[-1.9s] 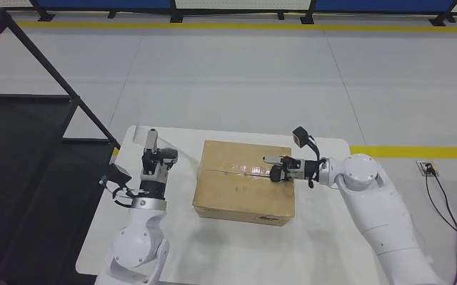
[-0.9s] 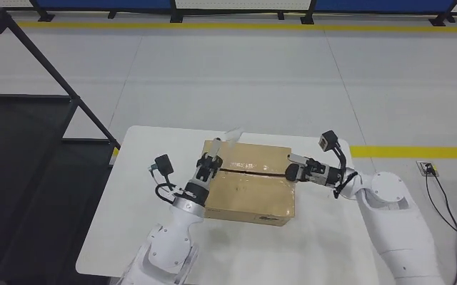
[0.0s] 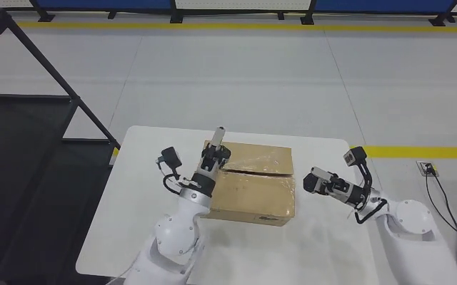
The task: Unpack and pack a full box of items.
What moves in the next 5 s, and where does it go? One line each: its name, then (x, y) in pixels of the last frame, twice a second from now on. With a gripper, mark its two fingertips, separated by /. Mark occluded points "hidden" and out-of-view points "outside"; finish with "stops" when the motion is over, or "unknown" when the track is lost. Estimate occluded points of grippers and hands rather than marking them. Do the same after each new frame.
robot's left gripper: (221, 150)/(221, 128) (159, 157)/(134, 134) (170, 165)/(147, 143) (169, 169)/(149, 146) stops
robot's right gripper: (314, 169)/(305, 180) (295, 158)/(294, 167) (286, 143)/(294, 149) (269, 148)/(286, 149) (265, 147)/(280, 147) (270, 147)/(275, 147) (267, 144)/(292, 143) (263, 162)/(289, 144) (265, 157)/(281, 148) (271, 155)/(278, 152) (269, 150)/(269, 150)

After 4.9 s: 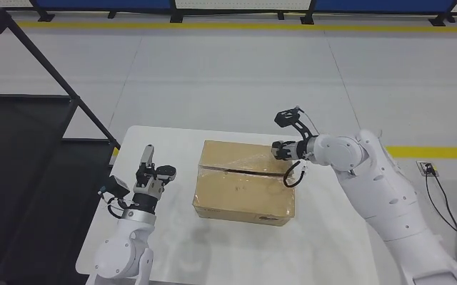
brown cardboard box: (244, 183) (244, 183) (244, 183) (244, 183) (244, 183) (245, 183) (250, 184) (253, 185) stops
clear tape strip: (240, 160) (237, 164) (232, 166) (228, 166) (227, 166) (226, 168) (226, 172) (224, 176) (217, 177) (215, 179) (218, 184)
robot's left gripper: (169, 169)/(149, 146) (169, 169)/(149, 146) (169, 169)/(149, 146) (169, 169)/(149, 146) (169, 169)/(149, 146) (176, 181)/(170, 156) (193, 195)/(192, 171) (191, 189)/(178, 164) (191, 183)/(172, 159) (193, 179)/(173, 156) (180, 172)/(154, 150)
robot's right gripper: (270, 151)/(270, 151) (264, 157)/(264, 157) (252, 163)/(252, 163) (245, 166)/(246, 166) (244, 165)/(244, 164) (241, 160)/(241, 160) (240, 163)/(240, 163) (236, 168)/(236, 167) (221, 172)/(222, 172) (219, 172)/(219, 172) (226, 185)/(226, 185)

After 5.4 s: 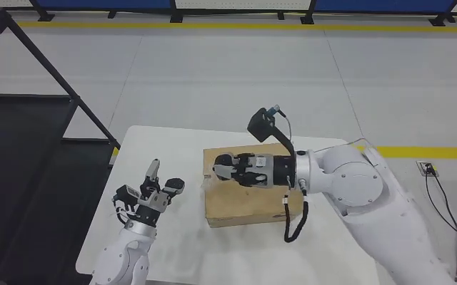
clear tape strip: (212, 180) (214, 165) (225, 166) (236, 166) (246, 167) (251, 170) (254, 171) (255, 173) (256, 175) stops
robot's left gripper: (180, 182)/(154, 160) (192, 184)/(173, 161) (204, 181)/(188, 158) (210, 180)/(198, 156) (212, 179)/(201, 154) (213, 178)/(205, 152) (212, 176)/(204, 150) (214, 177)/(207, 152) stops
robot's right gripper: (212, 169)/(212, 169) (221, 151)/(221, 150) (247, 148)/(247, 148) (264, 143)/(265, 143) (279, 146)/(279, 146) (286, 151)/(287, 151) (290, 158)/(291, 158) (293, 168)/(293, 168) (288, 168)/(296, 166) (288, 165)/(300, 163) (287, 167)/(301, 163)

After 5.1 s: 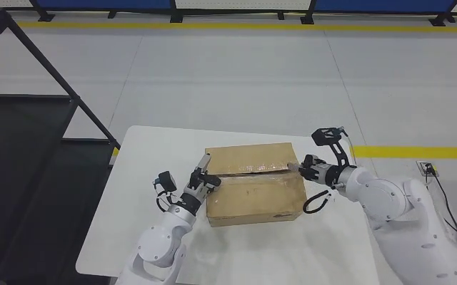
robot's right gripper: (285, 165)/(306, 161) (279, 185)/(311, 157) (282, 186)/(303, 159) (281, 185)/(293, 166) (284, 181)/(291, 170) (290, 170)/(290, 169) (287, 185)/(297, 174) (284, 188)/(295, 176) (274, 191)/(285, 176) (272, 188)/(282, 176) (277, 175)/(277, 175)

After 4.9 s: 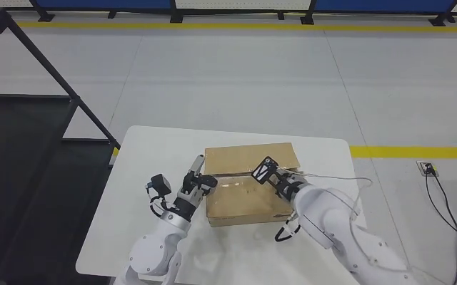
robot's right gripper: (277, 177)/(277, 177) (275, 173)/(275, 173) (272, 164)/(273, 164) (274, 164)/(274, 163) (267, 159)/(267, 159) (276, 165)/(277, 165) (281, 169)/(281, 168) (282, 172)/(283, 172) (281, 174)/(284, 170) (281, 175)/(287, 169) (283, 176)/(291, 169)

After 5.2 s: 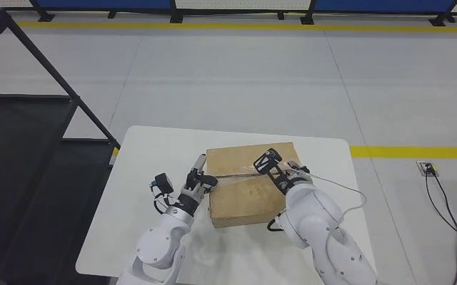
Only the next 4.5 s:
brown cardboard box: (257, 185) (259, 184) (260, 184) (261, 184) (264, 183) (267, 183) stops
clear tape strip: (256, 175) (258, 174) (258, 172) (260, 172) (263, 171) (265, 171) (268, 170) stops
robot's left gripper: (211, 180)/(203, 155) (211, 179)/(202, 154) (225, 176)/(219, 149) (227, 179)/(222, 152) (226, 179)/(221, 152) (227, 180)/(221, 153) (226, 182)/(221, 155) (236, 178)/(229, 151) stops
robot's right gripper: (285, 172)/(293, 166) (287, 166)/(295, 160) (286, 166)/(294, 160) (288, 166)/(296, 159) (292, 168)/(303, 159) (296, 168)/(312, 157) (296, 167)/(316, 157) (295, 169)/(315, 158) (300, 167)/(320, 156) (290, 170)/(323, 155)

